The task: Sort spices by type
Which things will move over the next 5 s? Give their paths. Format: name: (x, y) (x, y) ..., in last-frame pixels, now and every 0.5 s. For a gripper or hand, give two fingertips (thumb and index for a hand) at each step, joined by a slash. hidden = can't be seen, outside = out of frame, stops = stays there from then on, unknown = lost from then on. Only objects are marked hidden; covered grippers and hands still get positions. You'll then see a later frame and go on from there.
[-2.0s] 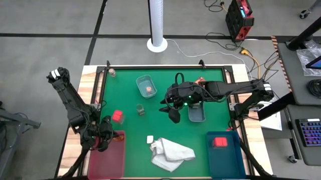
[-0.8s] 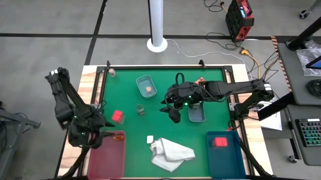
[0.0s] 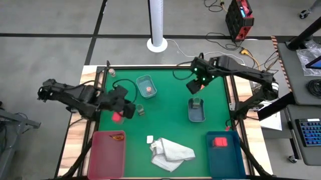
red-lidded spice container: (118, 117) (118, 117) (118, 117) (118, 117) (117, 117) (125, 111) (138, 102) (151, 110) (163, 119) (172, 123) (176, 120)
robot's left gripper: (131, 103)/(135, 106) (122, 110)/(128, 112) (116, 112)/(124, 115) (114, 112)/(122, 116) (115, 113)/(122, 117) (118, 114)/(122, 117) (138, 100)/(140, 105) (145, 109)/(147, 116) (159, 123)/(162, 130) (175, 124)/(176, 132) (176, 119)/(177, 127)
robot's right gripper: (193, 87)/(198, 84) (192, 84)/(197, 79) (192, 90)/(197, 84) (190, 90)/(197, 85) (187, 89)/(195, 84) (182, 86)/(189, 81) (191, 99)/(191, 91) (215, 120)/(215, 112) (206, 122)/(205, 112) (206, 132)/(206, 122) (202, 129)/(203, 118)

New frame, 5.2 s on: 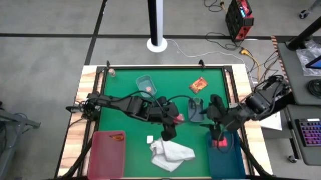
red-lidded spice container: (178, 118) (179, 118) (184, 114) (186, 114) (187, 115) (187, 116) (186, 116) (185, 117) (189, 114) (194, 121) (201, 126)
robot's left gripper: (175, 117)/(177, 124) (176, 115)/(178, 123) (183, 110)/(184, 119) (184, 112)/(185, 121) (185, 113)/(186, 122) (188, 114)/(189, 123) (188, 118)/(189, 127) (189, 115)/(189, 124) (188, 107)/(189, 120) (182, 101)/(183, 114) (191, 106)/(192, 121)
robot's right gripper: (199, 124)/(199, 114) (188, 119)/(187, 109) (195, 121)/(194, 108) (198, 124)/(197, 110) (191, 122)/(190, 107) (192, 129)/(189, 117) (191, 128)/(189, 118) (187, 128)/(186, 119) (193, 123)/(192, 114) (199, 130)/(198, 121) (202, 136)/(200, 126)

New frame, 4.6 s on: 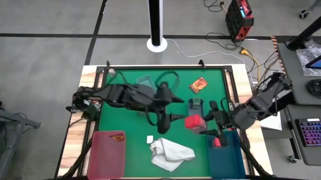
red-lidded spice container: (196, 123) (202, 126) (216, 120) (220, 121) (218, 121) (215, 118) (211, 116) (210, 115) (194, 105) (191, 107) (193, 111)
robot's left gripper: (185, 103)/(186, 116) (192, 109)/(192, 125) (195, 106)/(197, 121) (204, 106)/(205, 122) (207, 111)/(207, 127) (208, 108)/(208, 124) (210, 111)/(209, 125) (209, 114)/(209, 123) (191, 98)/(192, 106) (185, 106)/(186, 113) (190, 109)/(191, 116)
robot's right gripper: (199, 131)/(197, 123) (204, 137)/(202, 127) (212, 126)/(212, 115) (216, 130)/(215, 118) (214, 127)/(214, 116) (209, 126)/(209, 114) (207, 125)/(207, 114) (205, 125)/(206, 112) (208, 118)/(209, 104) (209, 118)/(209, 103) (198, 122)/(198, 105)

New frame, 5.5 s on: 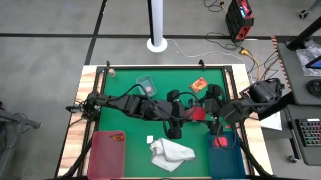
red-lidded spice container: (195, 114) (196, 117) (219, 138) (224, 157) stops
robot's left gripper: (192, 112)/(192, 120) (192, 111)/(193, 125) (185, 101)/(187, 115) (182, 97)/(184, 110) (180, 98)/(182, 111) (181, 97)/(182, 110) (181, 96)/(182, 109) (180, 94)/(182, 106) (177, 94)/(179, 106) (161, 104)/(162, 116) (153, 108)/(154, 120)
robot's right gripper: (196, 120)/(196, 104) (198, 123)/(197, 114) (224, 144)/(221, 136) (228, 165)/(226, 157) (225, 160)/(223, 153) (224, 160)/(222, 153) (224, 162)/(222, 152) (231, 167)/(229, 155) (240, 160)/(238, 149) (202, 113)/(206, 107) (198, 86)/(202, 82)

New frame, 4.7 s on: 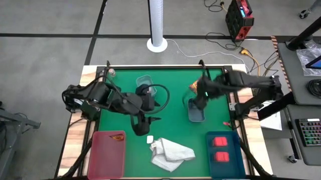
orange spice packet: (198, 85) (198, 85) (198, 85) (198, 85) (199, 86) (198, 85) (194, 78) (175, 65) (168, 70) (166, 78) (166, 79)
human hand: outside outside (225, 179)/(230, 175) (222, 179)/(226, 174) (216, 179)/(219, 173) outside outside outside outside outside outside
robot's left gripper: (160, 107)/(160, 119) (149, 101)/(151, 113) (134, 83)/(140, 94) (124, 72)/(131, 82) (124, 71)/(131, 81) (123, 68)/(131, 78) (125, 68)/(133, 77) (139, 76)/(144, 86) (154, 79)/(161, 88) (158, 77)/(165, 86) (165, 78)/(170, 85)
robot's right gripper: (198, 98)/(203, 93) (198, 81)/(203, 77) (196, 84)/(196, 80) (198, 82)/(197, 78) (197, 86)/(196, 81) (197, 86)/(196, 85) (193, 77)/(193, 77) (173, 56)/(173, 56) (166, 73)/(166, 73) (166, 76)/(166, 76) (166, 76)/(166, 76)

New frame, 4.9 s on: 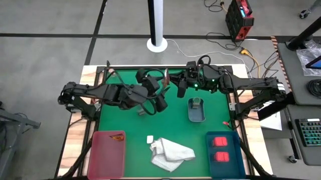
orange spice packet: (167, 78) (166, 79) (164, 86) (163, 93) (162, 97) (163, 93) (164, 88) (167, 84) (166, 84) (165, 84) (164, 82)
robot's left gripper: (164, 78)/(170, 86) (167, 80)/(167, 81) (159, 76)/(159, 76) (155, 93)/(156, 94) (160, 98)/(160, 99) (161, 99)/(161, 99) (156, 93)/(157, 99) (159, 74)/(162, 84) (162, 78)/(163, 79) (158, 77)/(158, 77) (160, 78)/(160, 78)
robot's right gripper: (166, 76)/(166, 76) (166, 77)/(167, 77) (173, 78)/(174, 76) (175, 83)/(174, 72) (164, 93)/(161, 81) (164, 94)/(162, 90) (165, 80)/(165, 80) (165, 78)/(165, 78) (165, 78)/(165, 78) (167, 80)/(167, 75) (170, 89)/(169, 79)

